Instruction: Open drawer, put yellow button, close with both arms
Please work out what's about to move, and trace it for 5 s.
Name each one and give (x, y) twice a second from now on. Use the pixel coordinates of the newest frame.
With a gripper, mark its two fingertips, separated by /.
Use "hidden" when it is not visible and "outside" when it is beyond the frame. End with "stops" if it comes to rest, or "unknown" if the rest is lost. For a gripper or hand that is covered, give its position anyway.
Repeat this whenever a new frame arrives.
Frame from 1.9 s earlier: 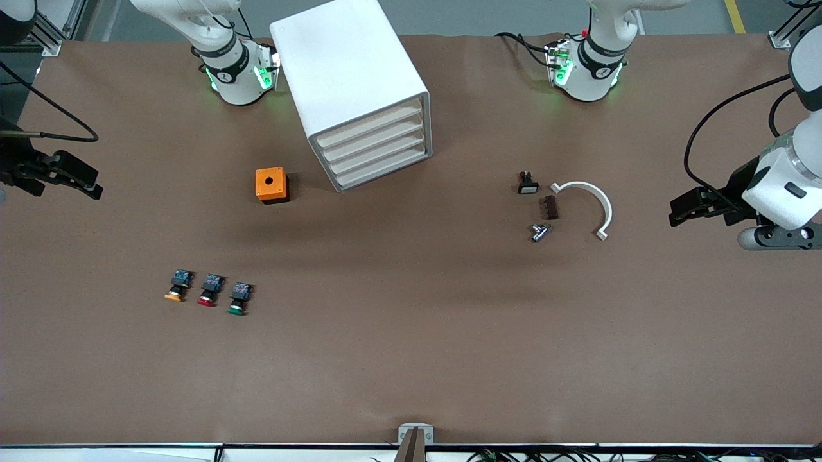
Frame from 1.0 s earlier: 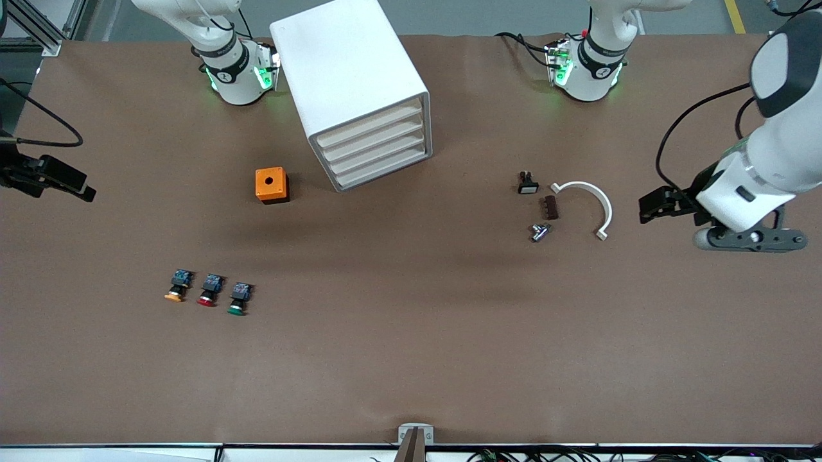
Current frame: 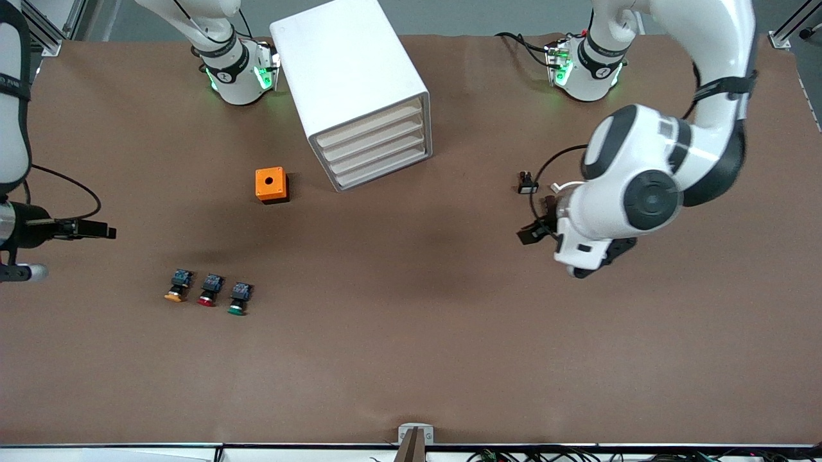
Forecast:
yellow push button: (179, 285) (179, 285) (179, 285) (179, 285) (179, 285) (179, 285) (176, 284) (177, 279) (187, 275) (203, 269) (221, 259)
robot's left gripper: (524, 230)/(558, 207) (477, 201)/(502, 169) (460, 191)/(471, 157) (443, 166)/(453, 133) (428, 156)/(434, 127) (421, 160)/(422, 138) (407, 149)/(409, 129) (399, 138)/(400, 120) (393, 127)/(394, 111) (389, 115)/(389, 109) (389, 115)/(389, 110)
robot's right gripper: (75, 235)/(114, 234) (104, 251)/(139, 253) (128, 267)/(160, 272) (149, 267)/(179, 274) (162, 267)/(189, 276) (174, 267)/(191, 274) (176, 266)/(188, 271) (176, 259)/(189, 264) (188, 253)/(202, 259) (211, 247)/(223, 256) (227, 236)/(240, 245)

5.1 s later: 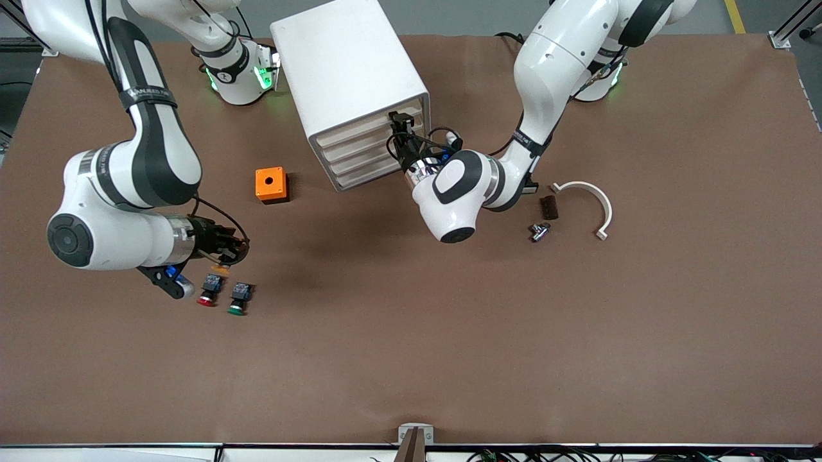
yellow push button: (226, 257) (239, 243) (265, 217) (310, 191) (357, 177) (374, 176) (382, 177) stops
white drawer: (358, 99) (366, 116) (374, 133) (382, 148) stops
robot's left gripper: (389, 115)/(389, 110) (400, 135)/(400, 129) (411, 153)/(411, 148) (421, 168)/(421, 163) (428, 180)/(428, 168) (431, 191)/(441, 159) (435, 192)/(460, 159) (459, 226)/(485, 195) (455, 245)/(481, 215) (442, 244)/(473, 219) (420, 238)/(454, 217)
robot's right gripper: (233, 232)/(246, 242) (247, 220)/(259, 232) (272, 192)/(283, 205) (327, 165)/(336, 180) (377, 155)/(384, 171) (402, 158)/(407, 173) (398, 158)/(404, 179) (372, 165)/(388, 198) (273, 203)/(300, 234) (158, 233)/(195, 249) (67, 230)/(114, 236)

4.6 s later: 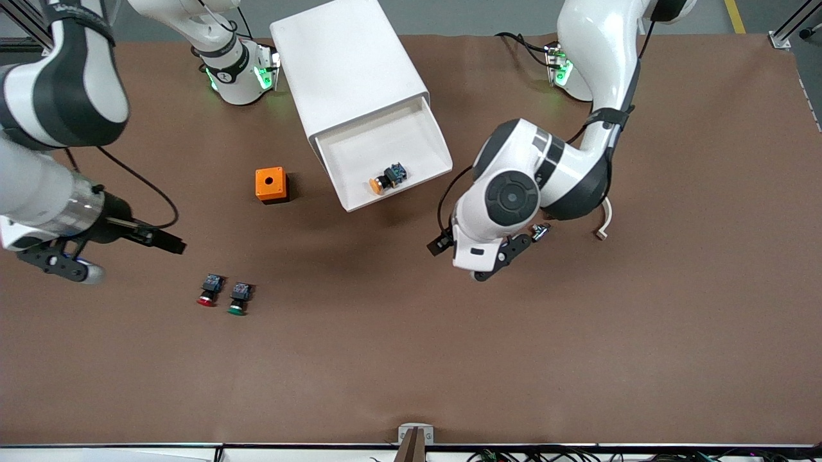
yellow push button: (388, 178) (388, 178) (388, 178) hidden hidden hidden hidden (363, 126) stops
white drawer: (383, 151) (383, 151) (383, 151) (383, 151) (374, 136) (367, 117) (362, 107) (358, 99) stops
robot's left gripper: (439, 242)/(470, 218) (417, 236)/(450, 216) (400, 221)/(434, 203) (386, 204)/(421, 189) (373, 187)/(408, 174) (361, 169)/(395, 155) (355, 156)/(387, 140) (352, 149)/(383, 133) (352, 149)/(384, 132) (371, 179)/(403, 159) (468, 197)/(508, 180)
robot's right gripper: (143, 234)/(181, 248) (58, 227)/(106, 232) (40, 185)/(91, 189) (38, 182)/(90, 185) (33, 182)/(85, 186) stops

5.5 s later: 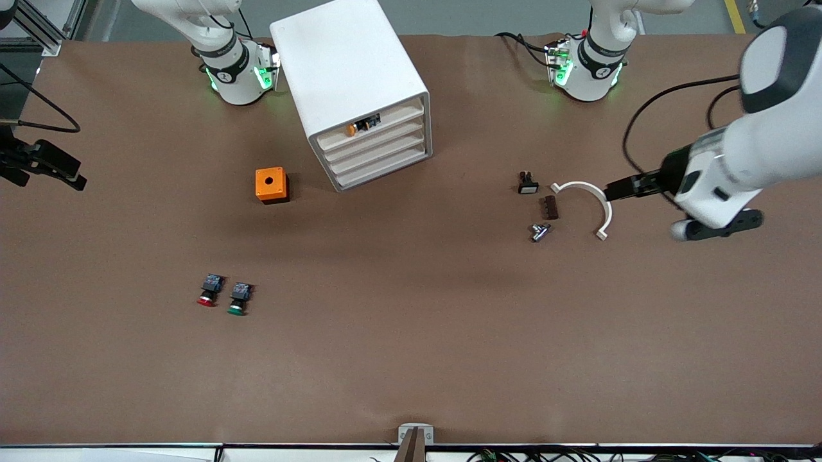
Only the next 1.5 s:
robot's left gripper: (604, 196)/(647, 187) (685, 169)/(731, 167) (696, 171)/(748, 172) (699, 166)/(752, 167)

